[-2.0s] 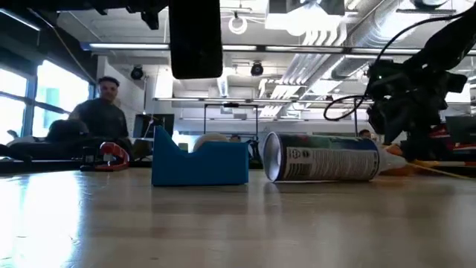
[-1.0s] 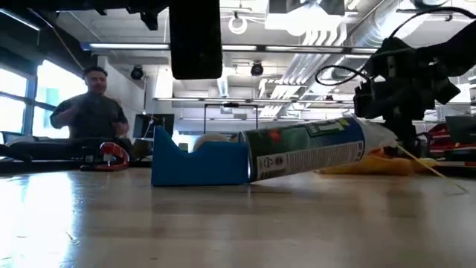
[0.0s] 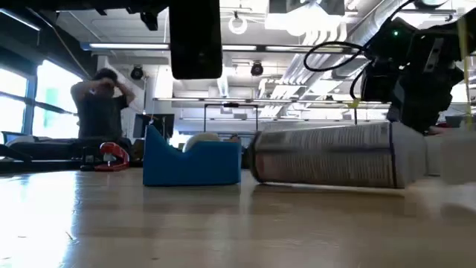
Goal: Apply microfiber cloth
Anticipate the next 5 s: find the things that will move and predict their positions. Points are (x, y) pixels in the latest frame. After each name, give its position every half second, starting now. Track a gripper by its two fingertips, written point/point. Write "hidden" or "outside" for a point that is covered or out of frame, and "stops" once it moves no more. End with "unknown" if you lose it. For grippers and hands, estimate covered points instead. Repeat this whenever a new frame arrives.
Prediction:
air duster spray can: (357, 156) (379, 160) (373, 160) (368, 159) (369, 159) (371, 158) (361, 156) (319, 148) (297, 142) (306, 125) (313, 115)
black smartphone: (196, 33) (196, 33) (197, 26) (197, 19) stops
right gripper: (399, 140)/(421, 139) (374, 89)/(403, 95) outside outside outside (441, 140)/(472, 172) (425, 131)/(458, 176) (369, 120)/(383, 149) (342, 109)/(348, 130) (346, 81)/(350, 88) (342, 58)/(348, 61)

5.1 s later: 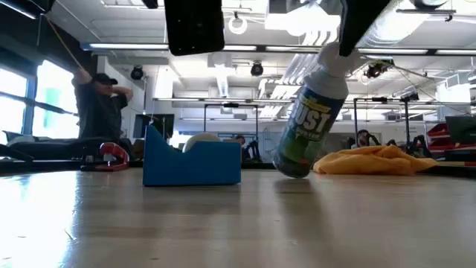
air duster spray can: (315, 113) (282, 100) (283, 104) (283, 106) (280, 117) (279, 119) (279, 119) (277, 117) stops
black smartphone: (194, 17) (194, 17) (187, 10) (190, 8) (184, 4) (179, 13) (187, 39) (193, 57) stops
left gripper: outside outside outside outside outside outside (196, 16)/(193, 11) (203, 29)/(200, 23) stops
right gripper: (341, 54)/(347, 57) (297, 31)/(302, 32) (294, 39)/(299, 40) (293, 43)/(297, 44) (291, 52)/(296, 54) (291, 47)/(295, 48) (302, 70)/(305, 71) (290, 66)/(294, 66) (282, 54)/(286, 60) (278, 46)/(288, 51) (272, 45)/(292, 48)

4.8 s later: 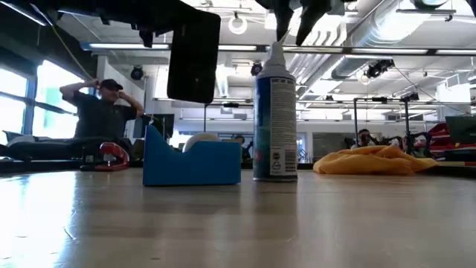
air duster spray can: (275, 116) (275, 116) (275, 116) (277, 116) (278, 116) (273, 116) (264, 115) (262, 115) (265, 114) stops
black smartphone: (193, 57) (192, 62) (192, 61) (191, 59) (188, 56) (178, 49) (164, 46) (159, 50) (158, 52) (169, 56) (183, 61)
left gripper: (202, 29)/(199, 23) (202, 33)/(199, 27) (201, 32)/(198, 26) (201, 30)/(198, 24) (197, 27)/(194, 21) (186, 20)/(183, 14) (173, 12)/(170, 8) (165, 19)/(166, 15) (164, 23)/(166, 19) (174, 30)/(176, 26) (185, 38)/(188, 34)
right gripper: (279, 42)/(298, 45) (262, 49)/(283, 52) (261, 57)/(284, 58) (266, 56)/(289, 58) (268, 53)/(287, 56) (268, 50)/(281, 54) (258, 48)/(274, 50) (269, 49)/(277, 52) (271, 47)/(279, 51) (262, 42)/(272, 48) (251, 37)/(261, 44)

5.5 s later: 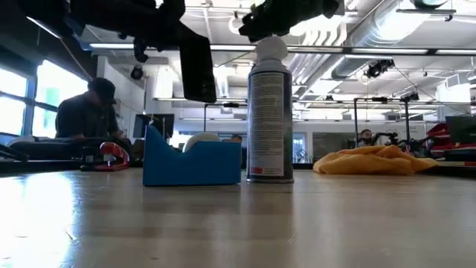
black smartphone: (197, 65) (198, 74) (200, 68) (199, 54) (204, 74) (210, 86) (202, 54) (199, 82) (199, 98) (208, 99) (219, 95)
left gripper: (197, 47)/(199, 42) (199, 54)/(201, 49) (199, 48)/(202, 43) (196, 32)/(199, 27) (200, 57)/(202, 52) (205, 69)/(207, 64) (197, 34)/(199, 29) (201, 58)/(203, 53) (210, 85)/(213, 80) (220, 101)/(221, 96) (231, 101)/(233, 96)
right gripper: (240, 32)/(251, 41) (243, 49)/(260, 48) (244, 54)/(264, 51) (246, 57)/(266, 51) (246, 57)/(267, 51) (246, 57)/(267, 51) (247, 58)/(268, 51) (246, 57)/(266, 50) (247, 51)/(267, 47) (244, 53)/(265, 50) (245, 59)/(267, 53)

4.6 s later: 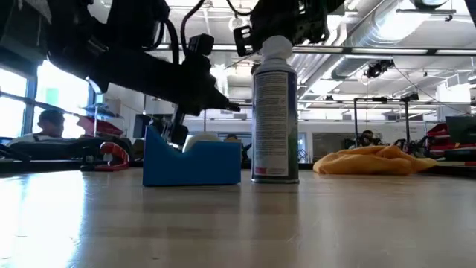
black smartphone: (210, 100) (222, 94) (222, 92) (222, 91) (219, 88) (222, 94) (210, 67) (190, 83) (167, 100) (154, 94) (155, 54)
left gripper: (222, 105)/(223, 100) (234, 100)/(235, 95) (234, 98)/(236, 93) (235, 96)/(236, 91) (230, 94)/(231, 89) (237, 97)/(239, 92) (225, 69)/(226, 64) (204, 84)/(205, 79) (179, 98)/(181, 92) (164, 82)/(166, 77) (161, 28)/(163, 23)
right gripper: (242, 54)/(265, 51) (245, 60)/(268, 54) (247, 62)/(269, 55) (250, 66)/(270, 57) (251, 68)/(271, 59) (251, 68)/(271, 59) (250, 67)/(270, 58) (246, 61)/(265, 54) (241, 42)/(254, 43) (240, 33)/(245, 39) (239, 58)/(244, 61)

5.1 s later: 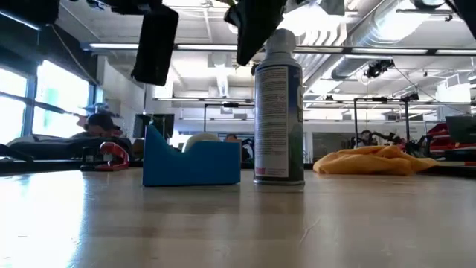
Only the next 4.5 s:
air duster spray can: (279, 111) (280, 111) (303, 116) (353, 157) (353, 158) (353, 158) (353, 158) (349, 158) (345, 158) (340, 158)
black smartphone: (155, 46) (152, 49) (149, 51) (149, 50) (145, 49) (151, 47) (157, 45) (161, 45) (164, 45) (167, 45)
left gripper: (161, 17)/(163, 13) (159, 22)/(161, 17) (157, 23)/(159, 19) (157, 22)/(159, 18) (155, 21)/(157, 16) (160, 18)/(162, 13) (166, 15)/(168, 10) (169, 15)/(172, 10) (173, 15)/(175, 11) (176, 16)/(178, 11)
right gripper: (239, 63)/(244, 65) (236, 106)/(241, 109) (255, 130)/(261, 131) (253, 119)/(258, 121) (279, 133)/(284, 135) (332, 131)/(341, 135) (386, 129)/(398, 135) (386, 133)/(401, 142) (373, 138)/(391, 151) (359, 143)/(380, 161)

